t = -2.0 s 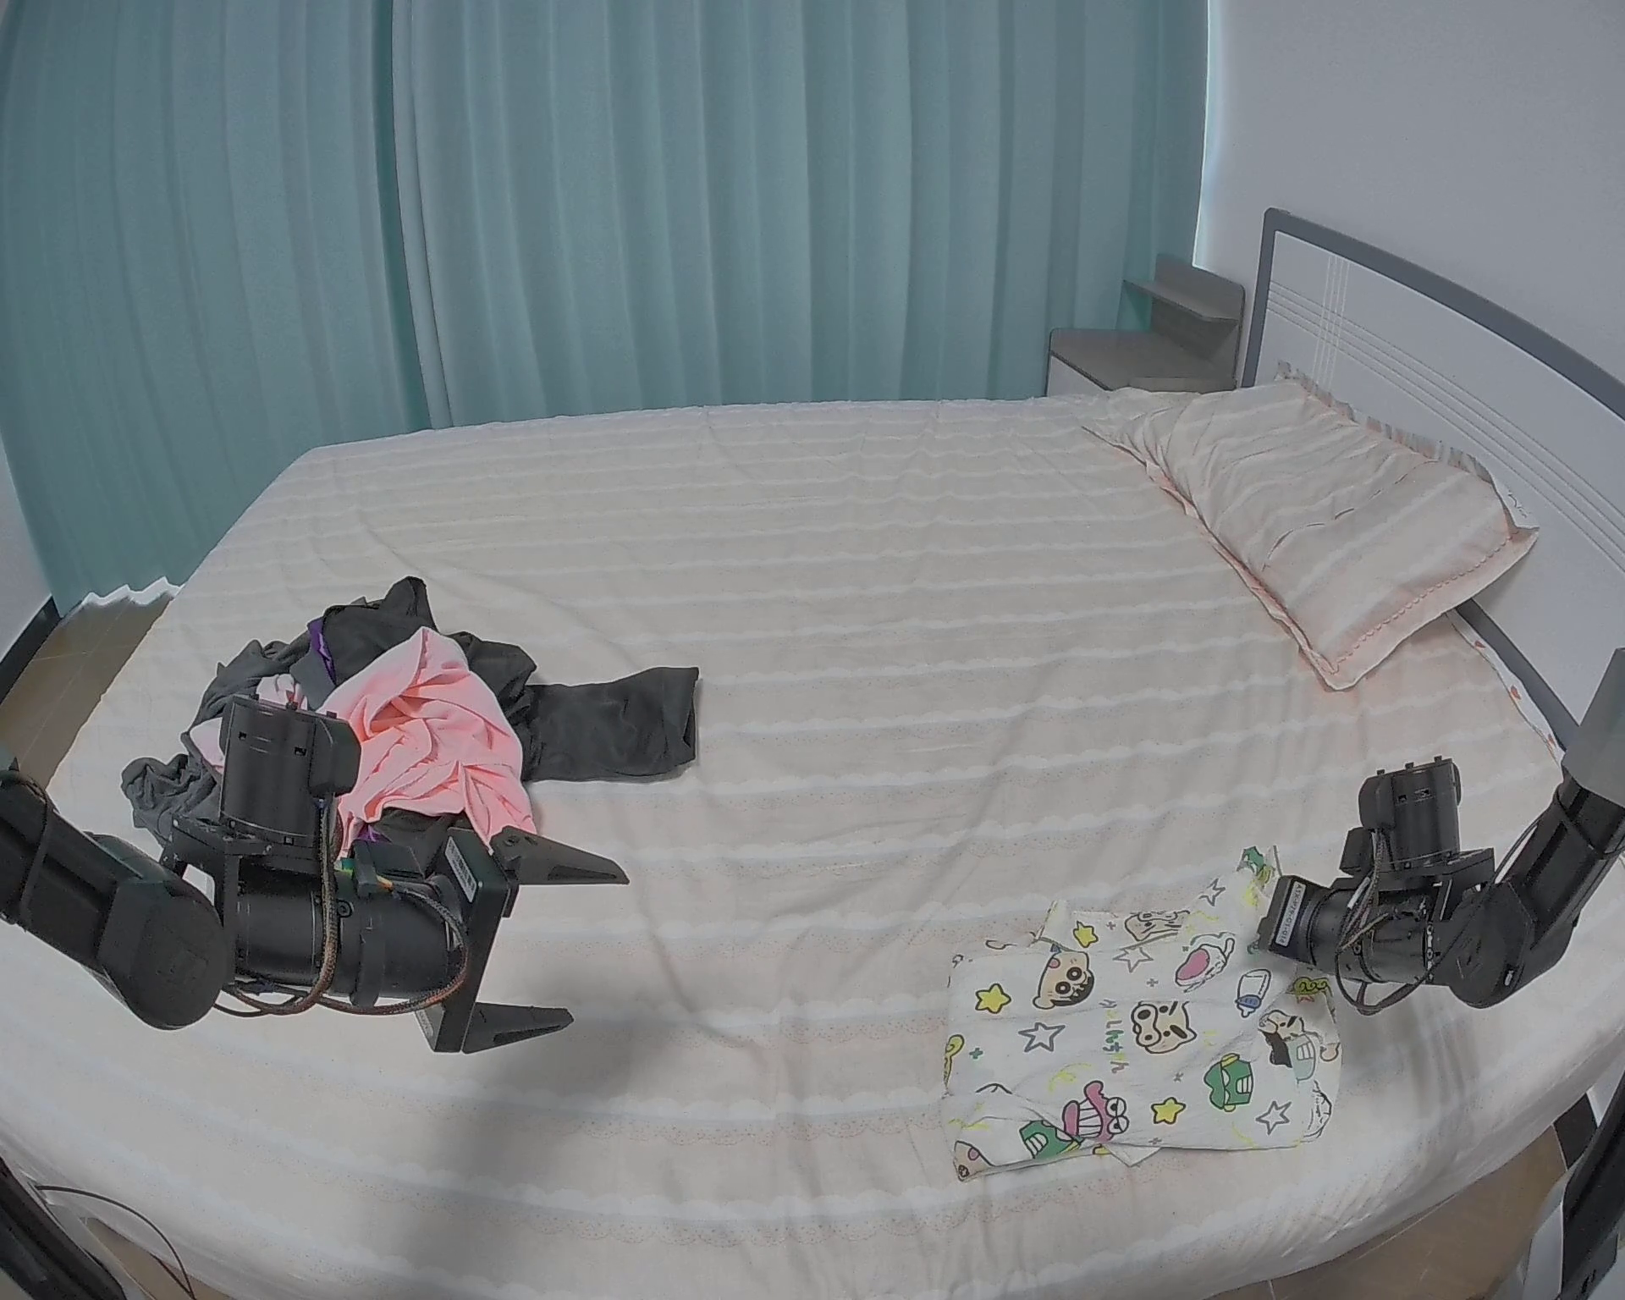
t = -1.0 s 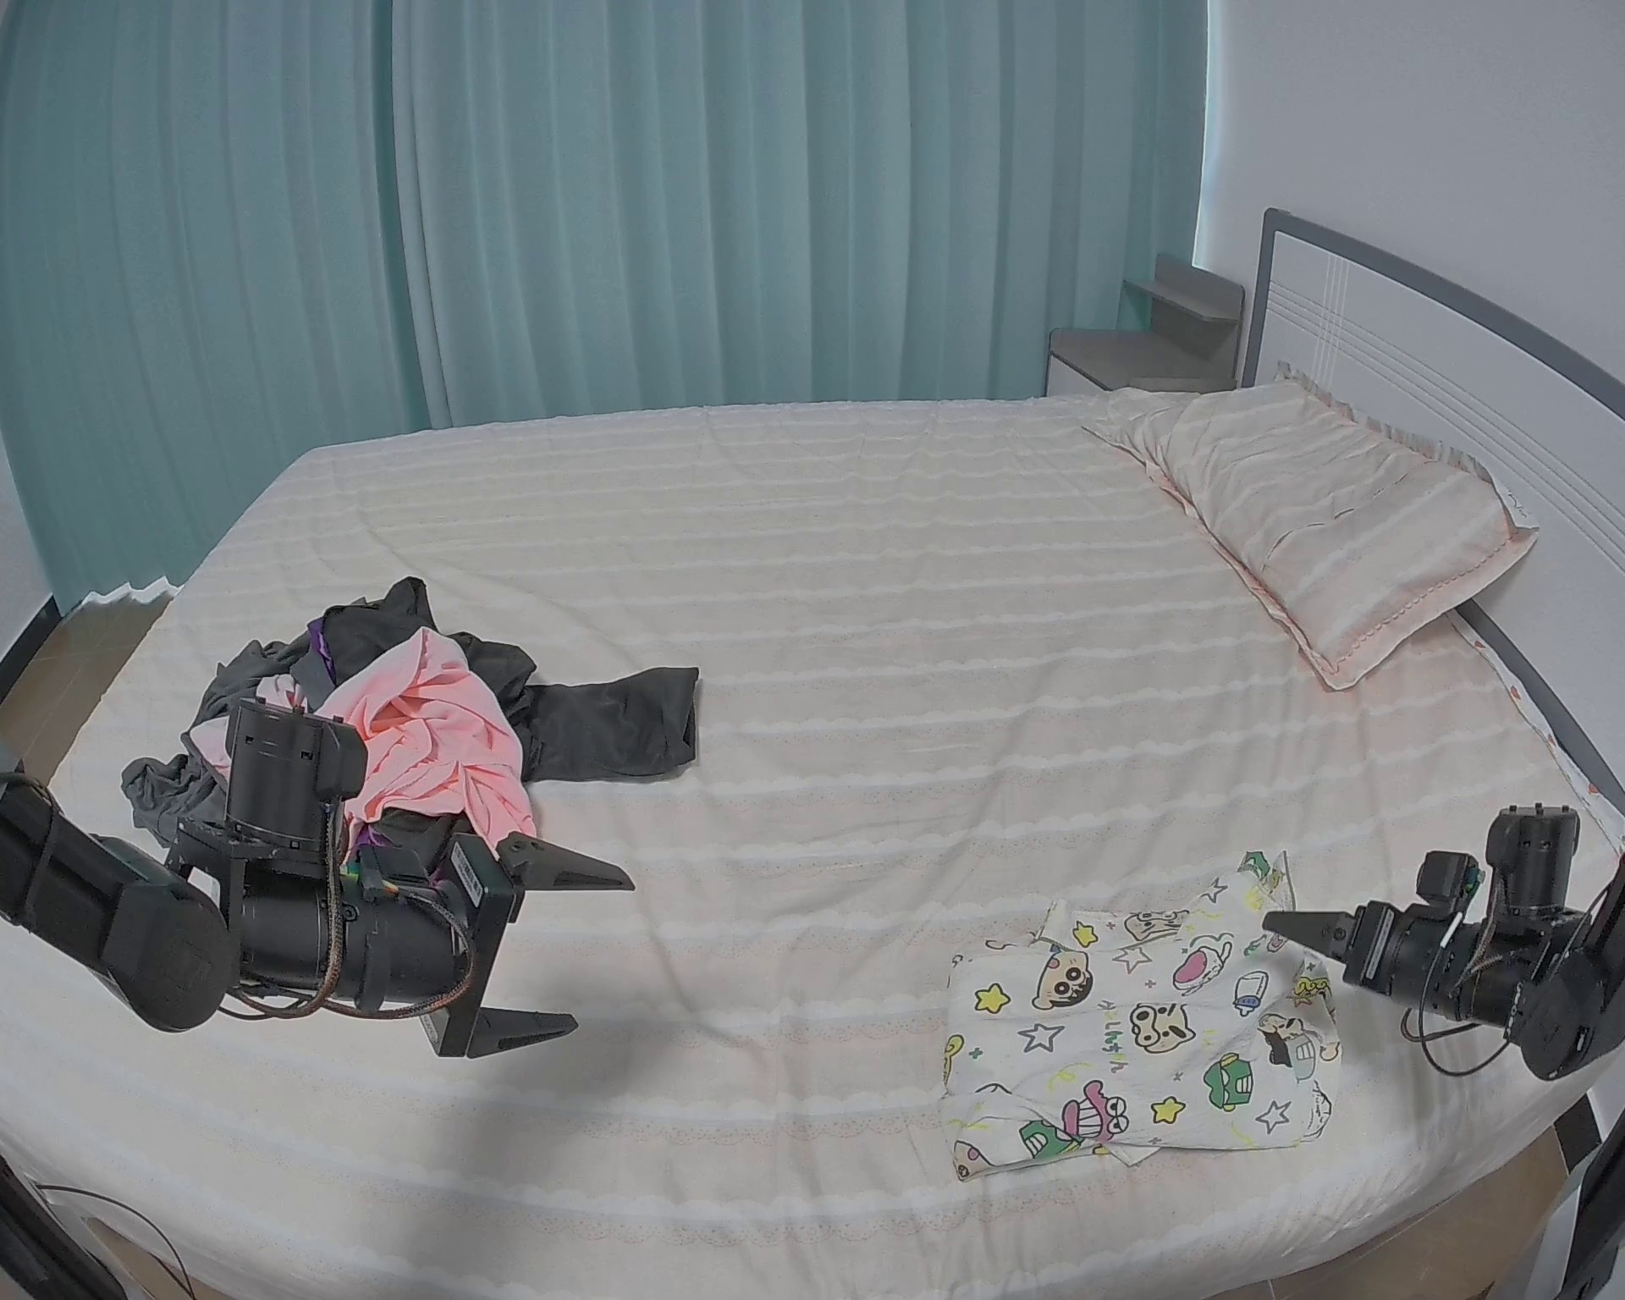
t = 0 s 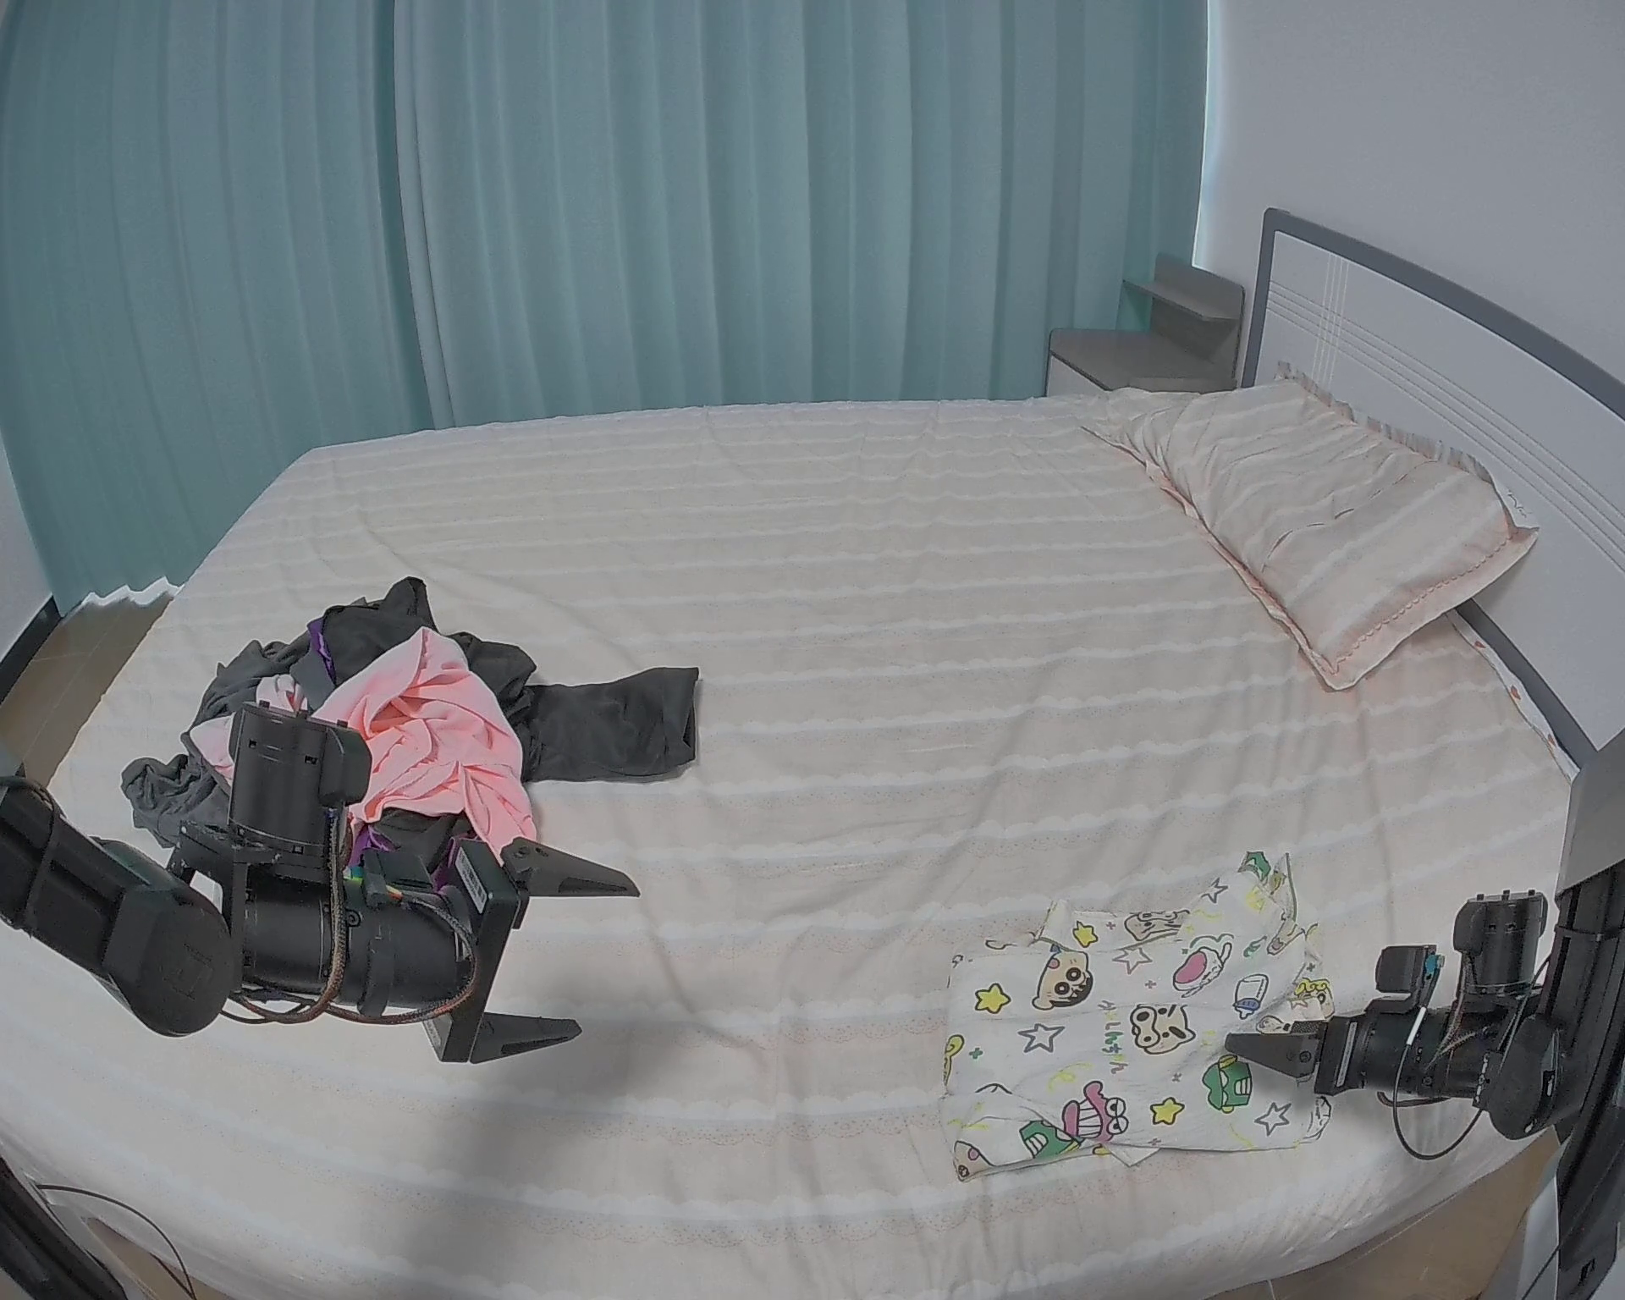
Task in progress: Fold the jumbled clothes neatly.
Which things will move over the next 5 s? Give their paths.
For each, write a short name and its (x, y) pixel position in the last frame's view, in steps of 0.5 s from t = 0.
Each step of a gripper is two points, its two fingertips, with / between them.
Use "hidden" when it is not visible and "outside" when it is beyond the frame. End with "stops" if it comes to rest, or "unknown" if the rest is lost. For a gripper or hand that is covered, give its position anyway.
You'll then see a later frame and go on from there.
robot's right gripper: (1231, 1039)/(1295, 1028) (1248, 1055)/(1257, 1053) (1275, 1076)/(1279, 1075) (1284, 1070)/(1330, 1060) (1296, 977)/(1364, 971) (1221, 918)/(1289, 932) (1214, 927)/(1283, 954) (1249, 890)/(1314, 922) (1225, 852)/(1293, 880) (1197, 881)/(1267, 903) (1242, 893)/(1254, 898)

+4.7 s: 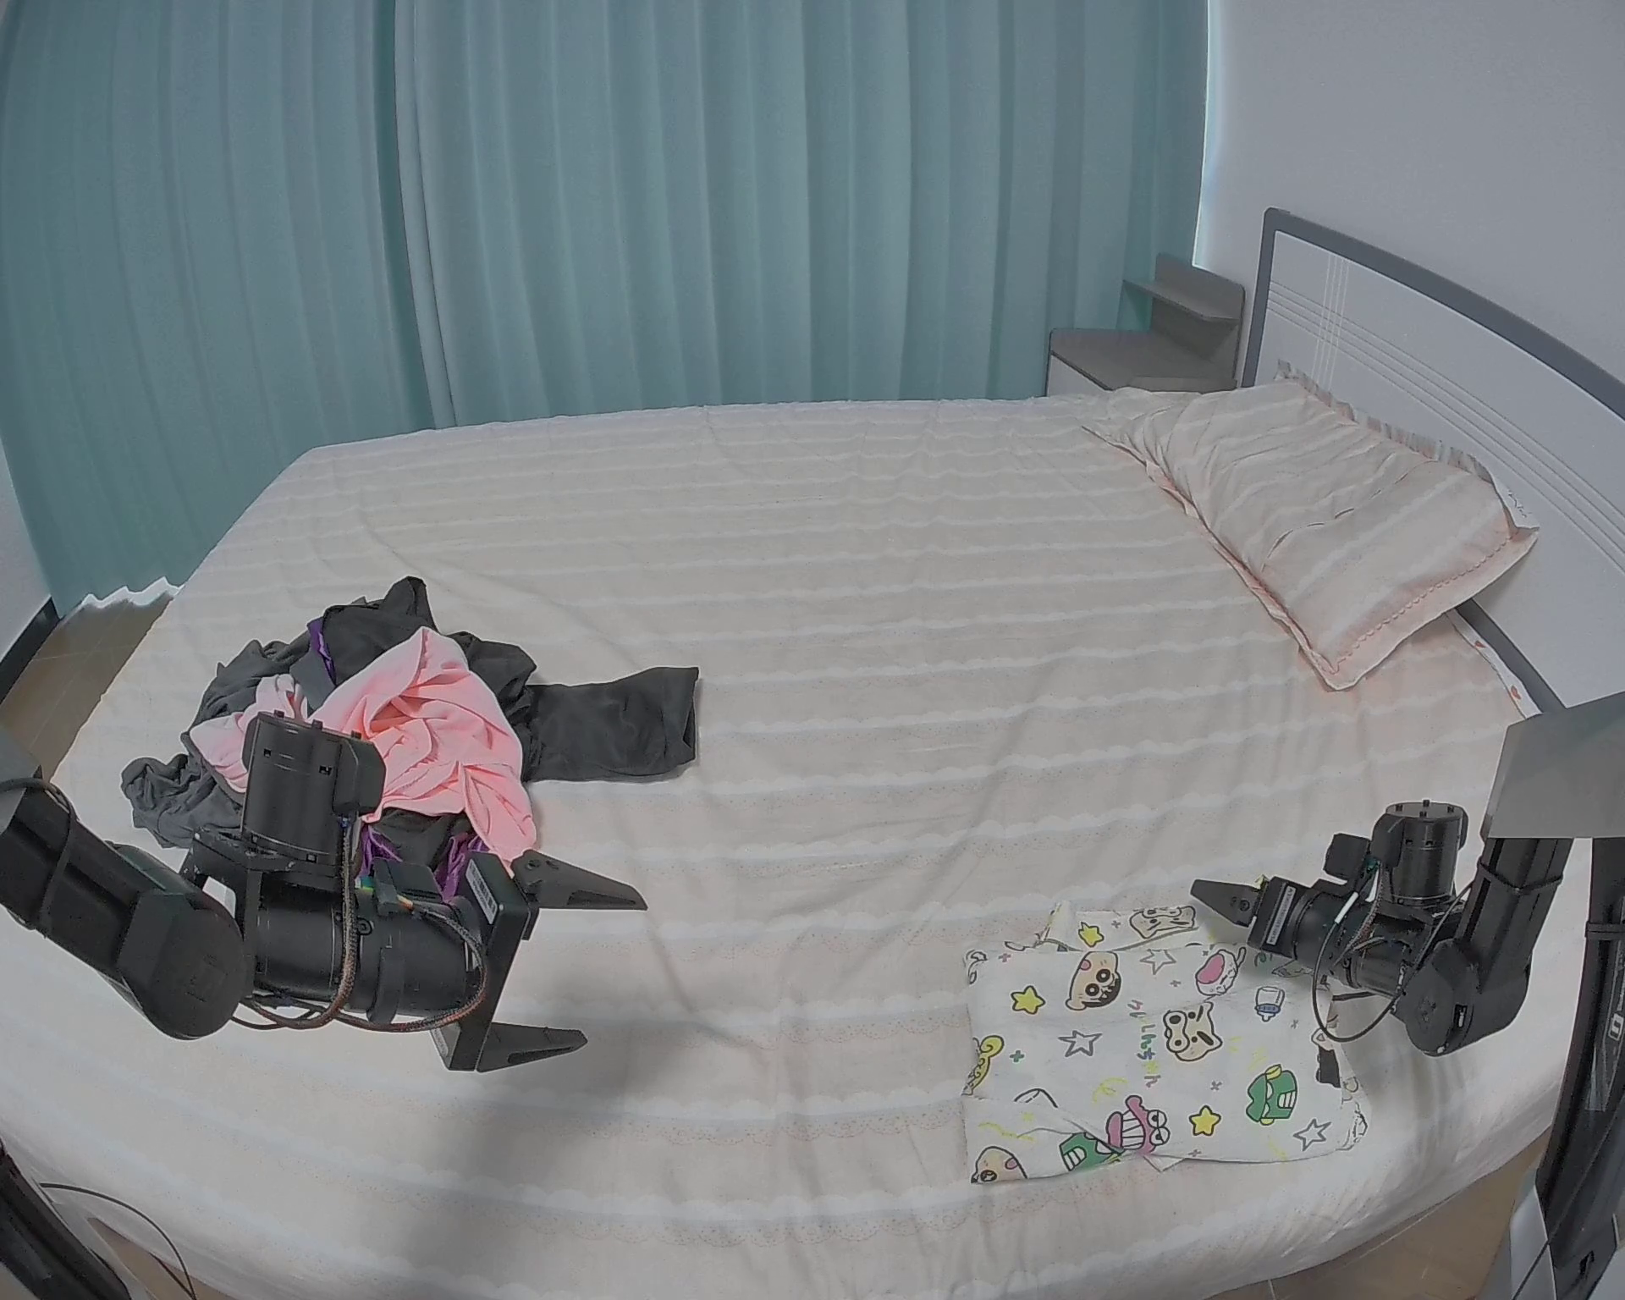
robot's right gripper: (1198, 886)/(1268, 909) (1258, 891)/(1261, 892) (1285, 857)/(1287, 858) (1286, 840)/(1289, 842) (1262, 807)/(1327, 842) (1285, 913)/(1351, 942) (1280, 1041)/(1350, 1045) (1278, 1072)/(1337, 1065) (1320, 1054)/(1323, 1053) (1345, 1046)/(1348, 1045) (1319, 1030)/(1382, 1023)

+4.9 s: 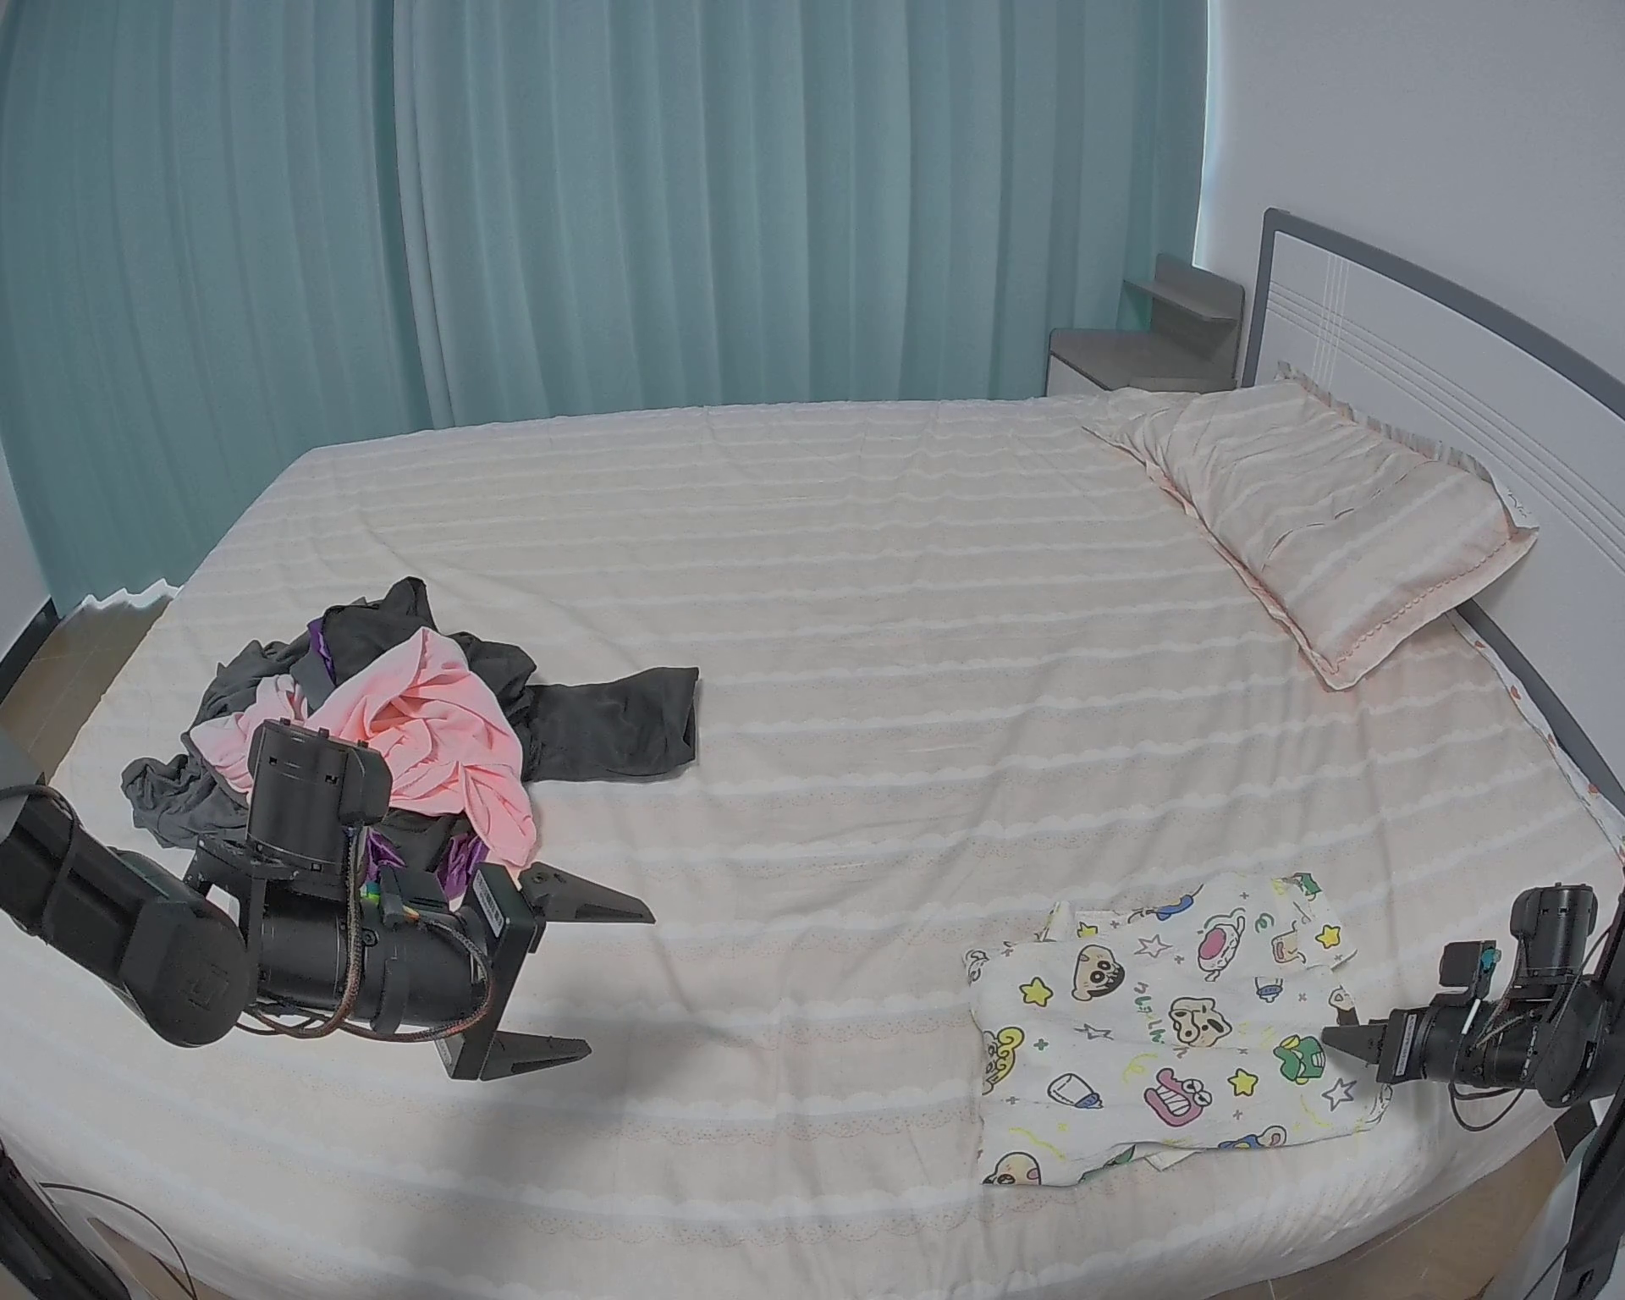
robot's left gripper: (588, 1044)/(648, 917) (589, 1045)/(649, 920) (590, 1049)/(651, 925) (591, 1052)/(652, 928) (591, 1052)/(652, 928) (593, 1054)/(655, 931) (597, 1058)/(660, 935) (601, 1063)/(665, 941) (602, 1069)/(667, 947) (620, 1083)/(688, 964) (644, 1107)/(720, 993)
robot's right gripper: (1328, 1032)/(1371, 1028) (1306, 968)/(1374, 972) (1260, 919)/(1328, 931) (1268, 922)/(1279, 925) (1289, 896)/(1293, 897) (1281, 851)/(1346, 879) (1221, 852)/(1287, 910) (1190, 890)/(1247, 966) (1261, 907)/(1311, 984) (1331, 833)/(1374, 915) (1328, 822)/(1372, 905)

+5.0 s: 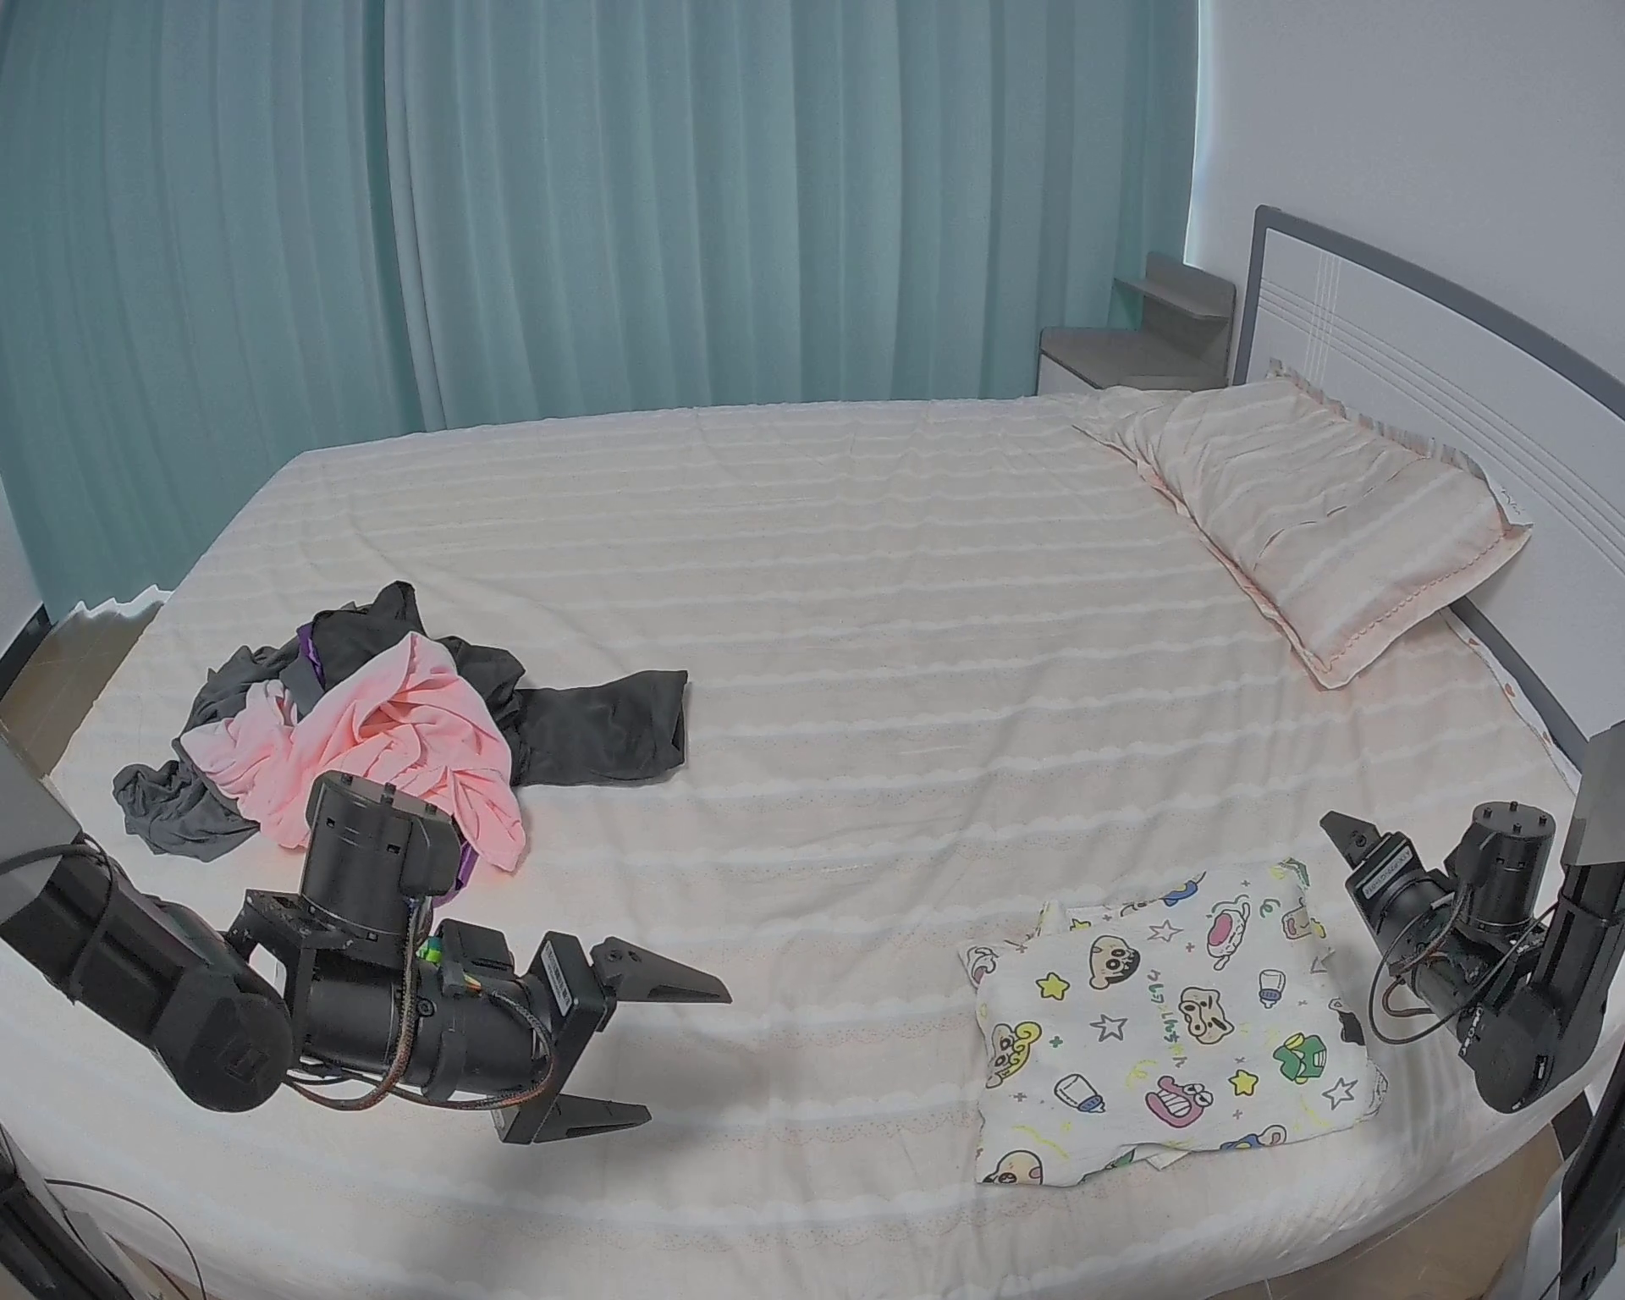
white cartoon-print shirt: (1173, 1026) (1099, 1038) (1074, 1038) (1066, 1031) (1011, 1036) (919, 1049) (919, 1049) (919, 1049) (917, 1051) (913, 1058) (908, 1063)
robot's left gripper: (644, 1107)/(720, 993) (645, 1117)/(722, 1003) (656, 1129)/(739, 1020) (661, 1126)/(745, 1017) (668, 1130)/(753, 1022) (659, 1059)/(756, 978) (668, 1082)/(776, 1025) (693, 1062)/(798, 1006) (750, 1057)/(771, 1048) (747, 1069)/(753, 1065) (731, 1075)/(738, 1071)
robot's right gripper: (1328, 822)/(1372, 905) (1325, 827)/(1372, 909) (1317, 835)/(1365, 916) (1311, 842)/(1360, 921) (1293, 870)/(1346, 943) (1220, 927)/(1277, 976) (1102, 989)/(1175, 1003) (1043, 1003)/(1120, 1014) (1035, 1024)/(1078, 1031) (1047, 1026)/(1051, 1027) (1050, 1024)/(1054, 1025)

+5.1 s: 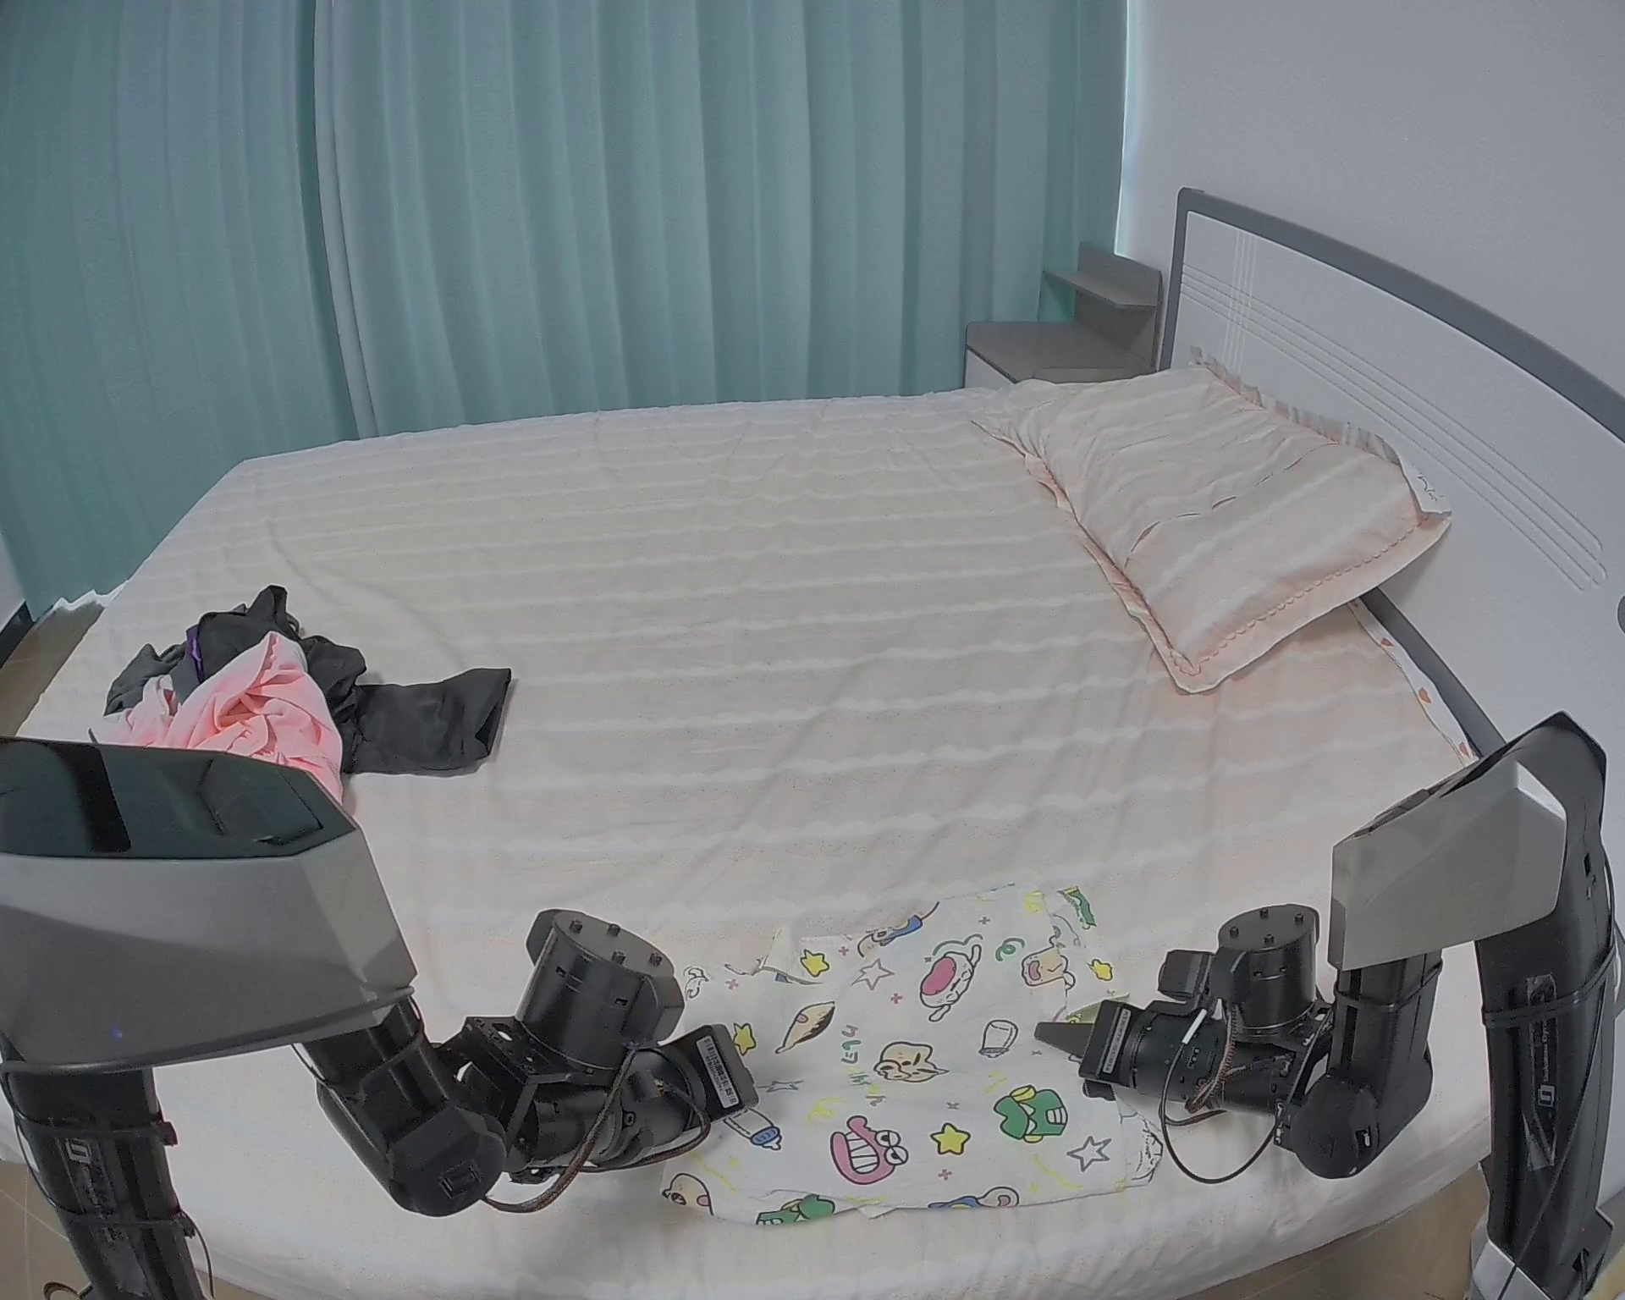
white cartoon-print shirt: (906, 1064) (902, 1070) (899, 1074) (899, 1077) (904, 1092) (903, 1097) (901, 1095) (901, 1092) (901, 1089) (901, 1089) (898, 1071)
robot's left gripper: (728, 1077)/(735, 1074) (715, 1084)/(722, 1081) (711, 1087)/(719, 1084) (712, 1087)/(719, 1084) (706, 1096)/(726, 1088) (653, 1112)/(751, 1056) (663, 1092)/(733, 1002) (691, 1177)/(795, 1128) (682, 1220)/(796, 1186) (633, 1115)/(719, 1045) (630, 1096)/(711, 1022)
robot's right gripper: (1053, 1023)/(1057, 1024) (1057, 1019)/(1060, 1020) (1051, 1021)/(1054, 1022) (1050, 1022)/(1053, 1023) (1046, 1036)/(1067, 1042) (1070, 1035)/(1147, 1054) (1054, 1074)/(1136, 1086) (1043, 1098)/(1127, 1107) (1060, 1066)/(1145, 1078) (1043, 1087)/(1130, 1091) (1026, 1149)/(1122, 1143)

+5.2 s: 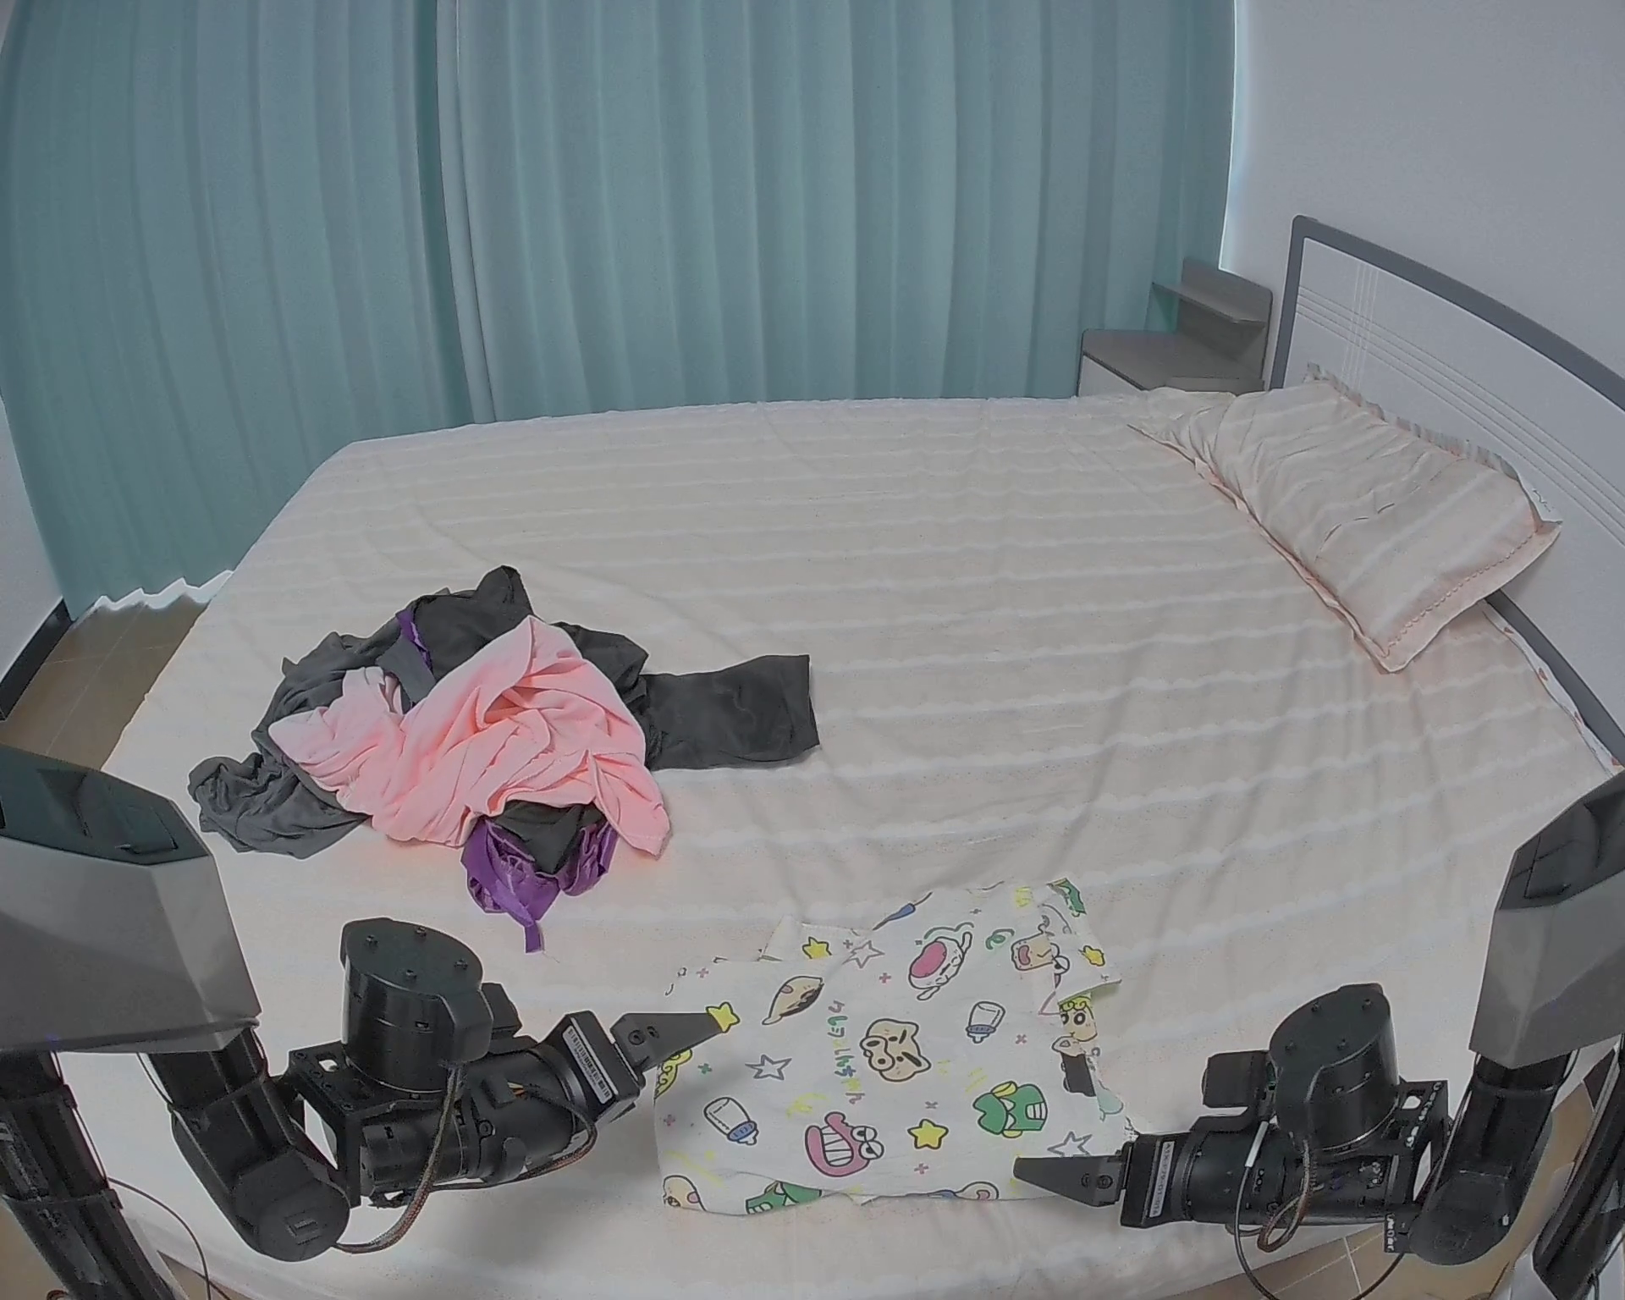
robot's right gripper: (1022, 1162)/(1119, 1155) (1033, 1126)/(1127, 1116) (1023, 1147)/(1115, 1135) (1074, 1145)/(1077, 1145) (1102, 1124)/(1106, 1123) (1123, 1129)/(1127, 1128) (1083, 1079)/(1170, 1054) (1036, 886)/(1122, 893) (989, 881)/(1073, 897) (955, 903)/(1044, 912) (982, 912)/(1023, 916)

